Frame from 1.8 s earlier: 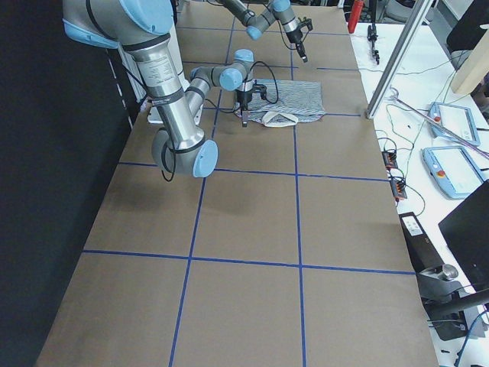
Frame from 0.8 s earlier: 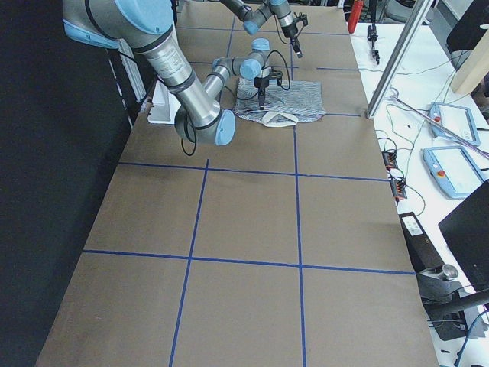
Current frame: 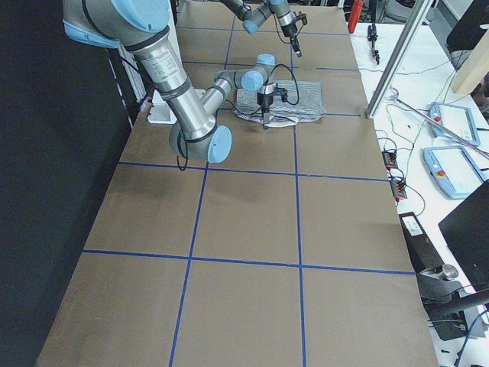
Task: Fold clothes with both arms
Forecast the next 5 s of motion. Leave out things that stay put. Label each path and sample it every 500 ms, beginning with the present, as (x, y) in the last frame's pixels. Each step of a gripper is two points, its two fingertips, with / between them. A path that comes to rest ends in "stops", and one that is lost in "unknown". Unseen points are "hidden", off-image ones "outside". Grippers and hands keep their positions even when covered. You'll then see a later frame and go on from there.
robot's right gripper: (264, 119)/(265, 129) (269, 114)/(270, 123) (280, 103)/(280, 112) (281, 109)/(281, 118) (283, 120)/(283, 130) (275, 107)/(272, 117) (256, 101)/(250, 109) (249, 106)/(242, 114) (245, 107)/(238, 115) stops

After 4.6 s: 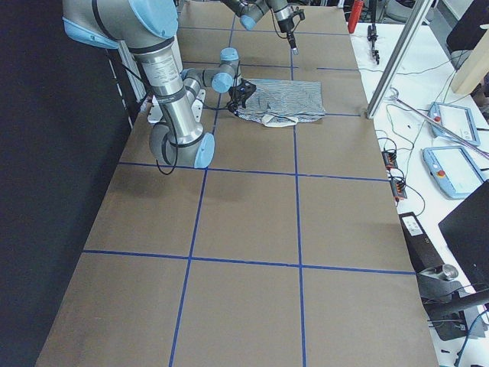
robot's left gripper: (296, 54)/(297, 56) (296, 54)/(297, 56) (297, 53)/(297, 55) (296, 53)/(297, 55) (295, 53)/(296, 55) (266, 64)/(269, 66) (239, 76)/(243, 78) (234, 82)/(237, 85) (230, 86)/(232, 88) (229, 88)/(231, 89) (228, 90)/(229, 91)

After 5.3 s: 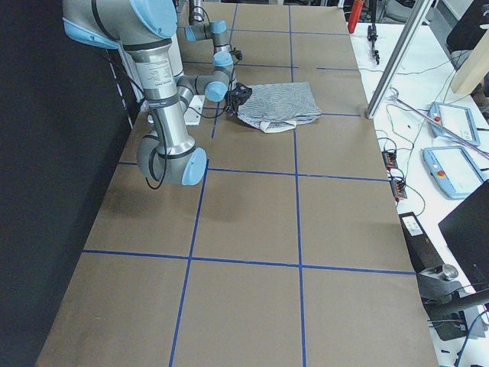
robot's left gripper: (228, 90)/(229, 91) (227, 89)/(229, 92) (227, 91)/(228, 91) (227, 86)/(227, 86) (227, 75)/(227, 75) (255, 73)/(255, 73) (272, 76)/(272, 76) (295, 78)/(296, 79) (298, 75)/(300, 78) (281, 90)/(281, 90) (280, 100)/(280, 100)
robot's right gripper: (237, 114)/(236, 115) (237, 114)/(236, 114) (237, 114)/(236, 114) (235, 115)/(234, 116) (229, 107)/(228, 108) (266, 100)/(266, 101) (290, 104)/(290, 104) (310, 108)/(306, 113) (320, 100)/(311, 113) (315, 102)/(306, 115) (311, 102)/(303, 116)

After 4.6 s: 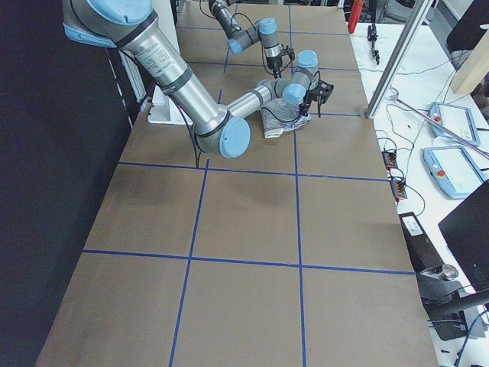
robot's left gripper: (280, 92)/(280, 92) (282, 100)/(282, 100) (312, 91)/(312, 91) (321, 79)/(321, 79) (318, 71)/(318, 71) (314, 67)/(314, 67) (310, 62)/(310, 62) (313, 42)/(313, 42) (315, 9)/(315, 9) outside outside
robot's right gripper: (314, 102)/(306, 116) (311, 102)/(302, 116) (304, 106)/(296, 120) (294, 103)/(286, 117) (289, 107)/(286, 112) (305, 111)/(305, 111) (332, 117)/(332, 117) (341, 150)/(341, 150) (339, 194)/(339, 195) (315, 236)/(317, 253) (304, 249)/(310, 278)

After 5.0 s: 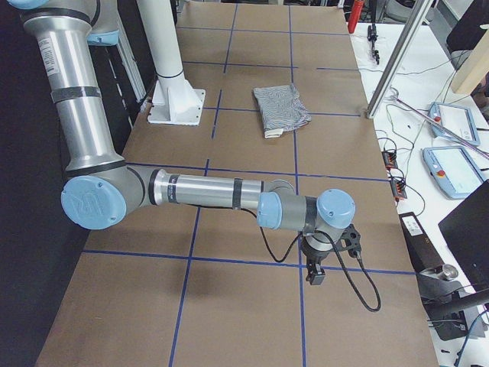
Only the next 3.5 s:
robot's right gripper: (304, 249)/(310, 278) (299, 248)/(305, 277) (294, 246)/(299, 274) (295, 247)/(300, 275) (294, 245)/(299, 272) (288, 241)/(292, 269) (275, 237)/(276, 264) (274, 235)/(275, 262)

